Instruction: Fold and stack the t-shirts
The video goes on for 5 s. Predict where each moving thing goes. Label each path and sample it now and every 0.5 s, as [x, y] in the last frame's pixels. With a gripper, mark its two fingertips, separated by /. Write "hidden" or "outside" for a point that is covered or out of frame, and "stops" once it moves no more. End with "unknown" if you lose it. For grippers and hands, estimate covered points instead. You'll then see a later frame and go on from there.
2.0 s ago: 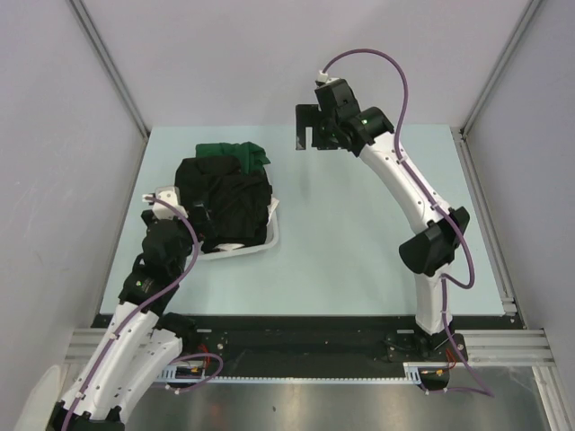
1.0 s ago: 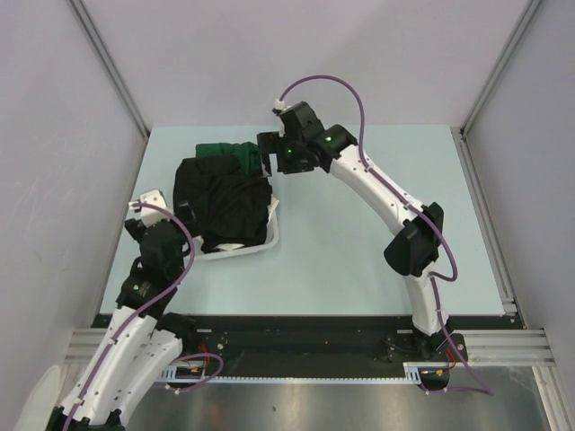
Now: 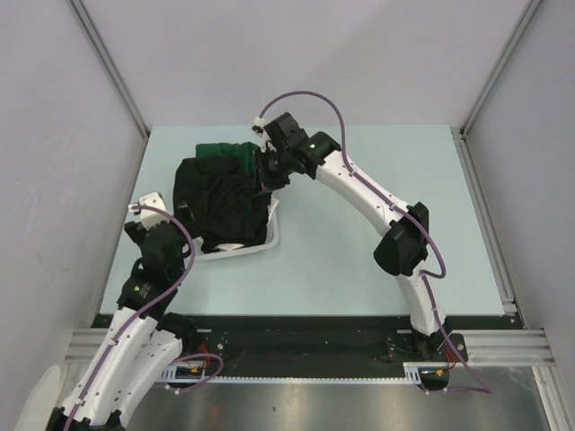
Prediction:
black printed t-shirt: [223, 197] [224, 194] [292, 158] [380, 148] [353, 175] [335, 192] stops
white laundry basket: [229, 210] [229, 210] [229, 210] [229, 210] [229, 210] [229, 210] [229, 210] [229, 210] [228, 210] [221, 210] [166, 218]
grey t-shirt: hidden hidden [217, 190] [217, 190] [217, 190] [217, 190] [217, 190] [217, 190] [216, 190] [208, 190] [155, 199]
green t-shirt: [238, 166] [238, 166] [238, 166] [238, 166] [238, 166] [238, 166] [238, 166] [238, 166] [237, 166] [230, 166] [183, 175]
robot's left gripper: [153, 226]/[186, 213] [154, 227]/[187, 215] [155, 227]/[187, 215] [158, 227]/[190, 215] [159, 228]/[191, 216] [159, 228]/[191, 216] [158, 223]/[190, 210] [145, 207]/[179, 193] [144, 202]/[179, 188] [142, 203]/[177, 189] [130, 205]/[165, 190]
robot's right gripper: [254, 195]/[254, 195] [261, 163]/[261, 163] [355, 74]/[355, 74] [391, 56]/[391, 56] [331, 120]/[340, 122] [308, 139]/[318, 141] [275, 177]/[283, 178] [271, 188]/[279, 188] [272, 208]/[280, 208] [267, 210]/[267, 210] [217, 221]/[217, 221]

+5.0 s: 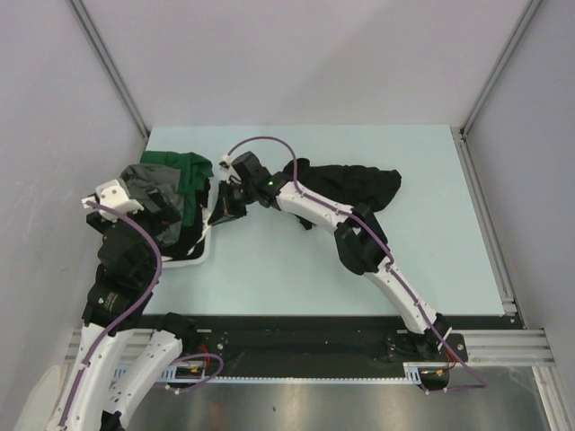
white laundry basket: [163, 218] [148, 224] [148, 224] [148, 224] [148, 224] [147, 224] [143, 224] [136, 225] [128, 227] [124, 228] [123, 228]
grey t-shirt: [152, 199] [140, 204] [140, 204] [140, 204] [140, 204] [139, 204] [135, 205] [127, 206] [119, 207] stops
green t-shirt: [180, 176] [172, 182] [172, 182] [172, 182] [172, 182] [170, 182] [166, 182] [158, 183] [151, 183] stops
robot's left gripper: [127, 207]/[163, 191] [127, 214]/[163, 198] [169, 211]/[197, 201] [200, 202]/[201, 202] [220, 195]/[220, 195] [227, 198]/[227, 198] [207, 207]/[207, 207] [188, 211]/[188, 211] [186, 212]/[186, 212] [182, 219]/[182, 219] [192, 211]/[198, 209]
robot's right gripper: [211, 226]/[211, 226] [201, 236]/[204, 237] [267, 193]/[271, 193] [284, 180]/[289, 180] [297, 152]/[302, 153] [314, 148]/[318, 149] [311, 150]/[315, 151] [309, 151]/[313, 152] [308, 157]/[312, 158] [307, 157]/[311, 158] [308, 161]/[312, 163]

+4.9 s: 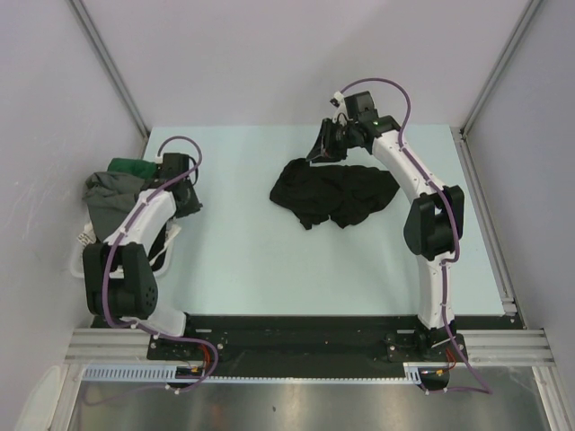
black printed t-shirt: [335, 192] [335, 192] [335, 192] [335, 192] [335, 192] [332, 190] [329, 189] [320, 186] [301, 191] stops
robot's left gripper: [188, 213]/[193, 212] [216, 199]/[227, 195] [261, 197]/[275, 194] [294, 186]/[308, 184] [315, 185]/[329, 185] [327, 201]/[338, 202] [319, 194]/[319, 194] [256, 150]/[256, 150] [228, 156]/[228, 156] [225, 177]/[233, 176] [239, 195]/[247, 195]
robot's right gripper: [307, 160]/[312, 161] [314, 170]/[319, 171] [333, 180]/[338, 180] [360, 167]/[366, 169] [364, 175]/[370, 176] [370, 182]/[376, 184] [368, 183]/[374, 185] [364, 182]/[369, 184] [347, 188]/[352, 189] stops

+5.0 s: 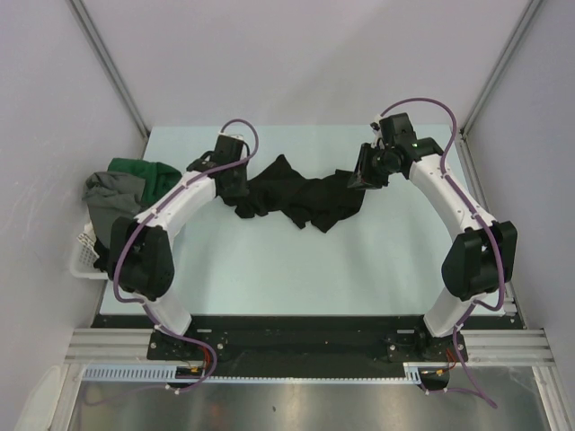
black printed t-shirt: [298, 194] [298, 194] [298, 194] [298, 194] [298, 194] [297, 191] [294, 184] [262, 182] [252, 172] [261, 154] [166, 171]
robot's left gripper: [235, 192]/[243, 192] [249, 205]/[256, 205] [251, 213]/[260, 213] [249, 217]/[258, 217] [250, 215]/[256, 215] [253, 213]/[253, 213] [246, 134]/[246, 134] [185, 120]/[185, 120] [190, 102]/[190, 102] [233, 48]/[233, 48] outside
robot's right gripper: [349, 185]/[354, 187] [351, 185]/[357, 187] [355, 185]/[361, 187] [357, 185]/[362, 187] [357, 183]/[363, 185] [354, 179]/[360, 181] [344, 175]/[350, 177] [331, 176]/[337, 177] [323, 175]/[329, 177] [316, 170]/[322, 171] [306, 182]/[311, 183]

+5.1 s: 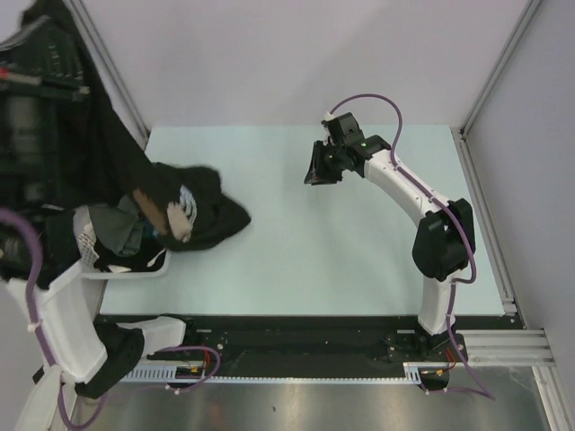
black printed t-shirt: [144, 175] [228, 211] [276, 187] [282, 195] [286, 204] [291, 208] [299, 212] stops
robot's left gripper: [67, 1]/[67, 1] [262, 67]/[262, 67] [285, 47]/[285, 47] [287, 79]/[287, 79] [357, 112]/[357, 112] [365, 129]/[371, 130] [287, 131]/[298, 131] [256, 151]/[269, 151] [250, 152]/[264, 152] [249, 156]/[263, 156] [246, 158]/[260, 158]
robot's right gripper: [306, 182]/[311, 183] [313, 193]/[319, 194] [314, 187]/[319, 188] [312, 191]/[318, 192] [343, 176]/[350, 177] [349, 178]/[356, 180] [338, 173]/[345, 174] [314, 178]/[321, 179] [311, 172]/[318, 173] [311, 179]/[321, 180] [318, 176]/[318, 176]

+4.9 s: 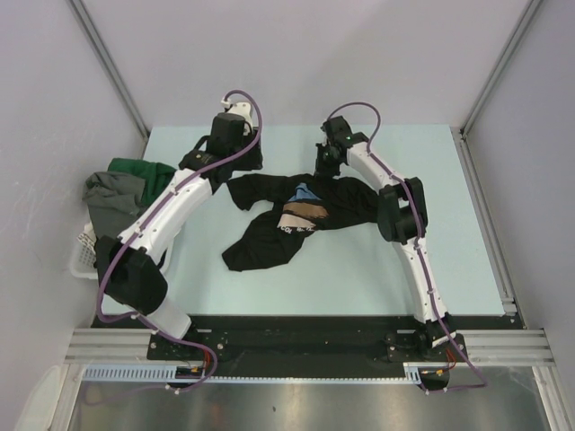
black printed t-shirt: [300, 213] [306, 209] [314, 203] [322, 198] [325, 196] [325, 196] [325, 196] [327, 195] [343, 191] [348, 200] [348, 205]
robot's left gripper: [247, 157]/[261, 157] [246, 165]/[259, 165] [247, 165]/[260, 166] [252, 173]/[264, 173] [243, 188]/[256, 188] [243, 189]/[257, 189] [242, 188]/[256, 188] [239, 193]/[253, 192] [247, 196]/[261, 196] [255, 199]/[268, 199] [275, 195]/[287, 195]
robot's right gripper: [315, 179]/[315, 179] [348, 154]/[348, 154] [397, 134]/[397, 134] [393, 147]/[398, 148] [388, 180]/[393, 181] [388, 192]/[393, 193] [385, 197]/[390, 198] [383, 197]/[383, 197] [448, 129]/[448, 129] [468, 145]/[468, 145] [470, 168]/[470, 168]

